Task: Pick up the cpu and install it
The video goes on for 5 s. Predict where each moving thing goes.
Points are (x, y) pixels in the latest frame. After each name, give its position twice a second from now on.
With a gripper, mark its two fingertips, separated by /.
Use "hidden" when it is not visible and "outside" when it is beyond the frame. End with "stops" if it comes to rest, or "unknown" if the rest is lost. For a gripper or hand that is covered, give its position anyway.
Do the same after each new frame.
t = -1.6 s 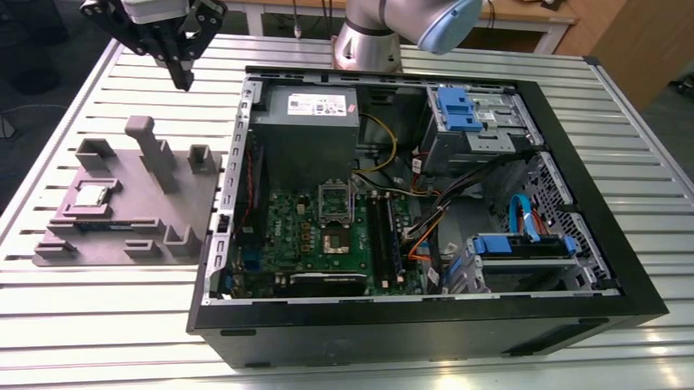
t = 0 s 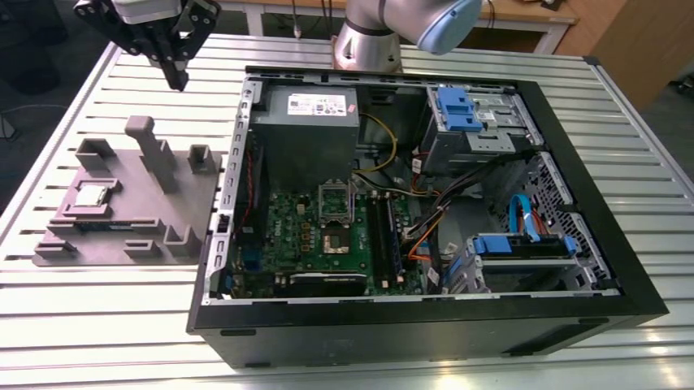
gripper: (185, 84)/(185, 84) (185, 84)/(184, 84) (183, 84)/(183, 84) (182, 84)/(181, 84) (180, 84)/(180, 84) (179, 84)/(179, 84) (178, 84)/(177, 84) (169, 85)/(169, 85) stops

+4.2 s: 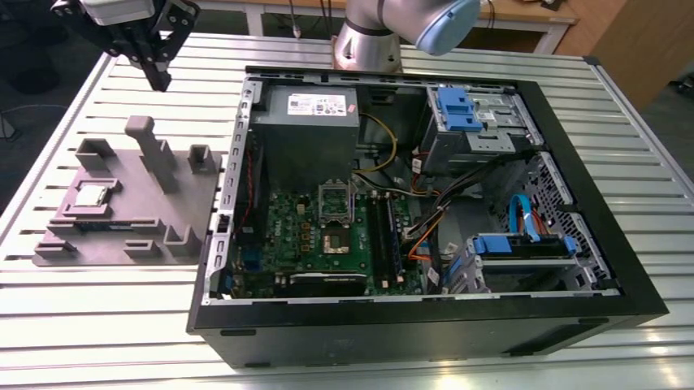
gripper: (168, 85)/(168, 85) (165, 85)/(164, 85) (164, 85)/(163, 85) (163, 85)/(162, 85) (161, 85)/(161, 85) (160, 85)/(160, 85) (158, 85)/(158, 85) (153, 86)/(153, 86) (146, 86)/(145, 86) (136, 86)/(136, 86) (121, 87)/(121, 86)

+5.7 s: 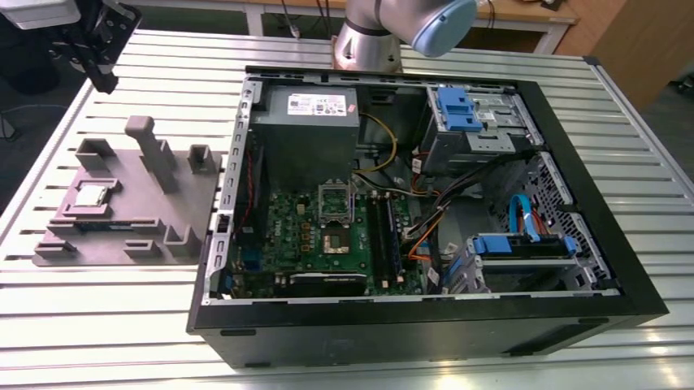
gripper: (115, 87)/(115, 87) (115, 87)/(115, 87) (114, 87)/(114, 86) (107, 87)/(107, 86) (96, 87)/(96, 87) (92, 89)/(91, 89) (80, 93)/(80, 93) (61, 95)/(61, 95) stops

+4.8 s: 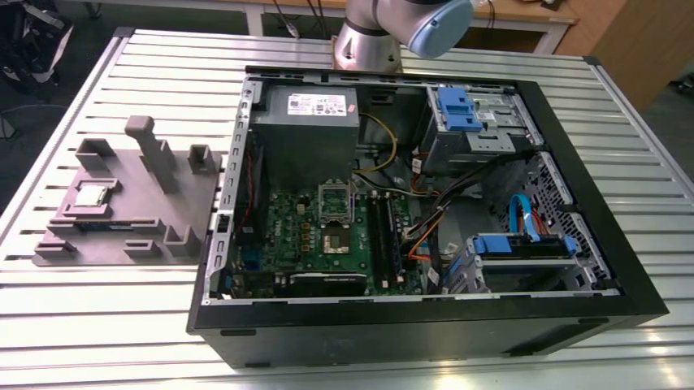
gripper: (57, 94)/(56, 94) (57, 95)/(56, 94) (56, 95)/(56, 95) (56, 95)/(56, 95) (53, 94)/(53, 94) (51, 94)/(51, 94) (51, 94)/(51, 94) (50, 94)/(50, 94) (44, 94)/(44, 94) (35, 94)/(35, 94) (23, 94)/(23, 94)

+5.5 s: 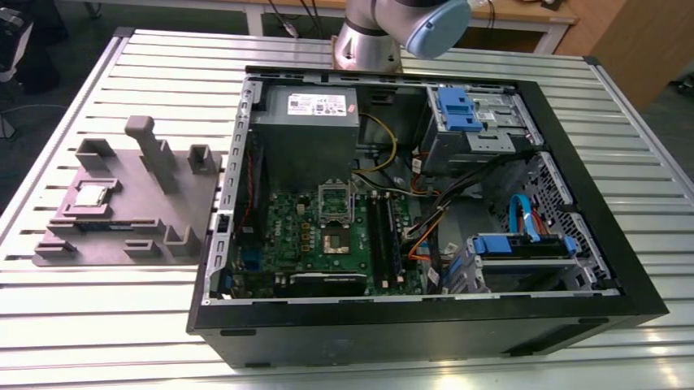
gripper: (23, 94)/(22, 94) (22, 94)/(22, 94) (25, 95)/(19, 94) (34, 95)/(10, 94) (41, 94)/(0, 92) (48, 93)/outside (49, 93)/outside stops

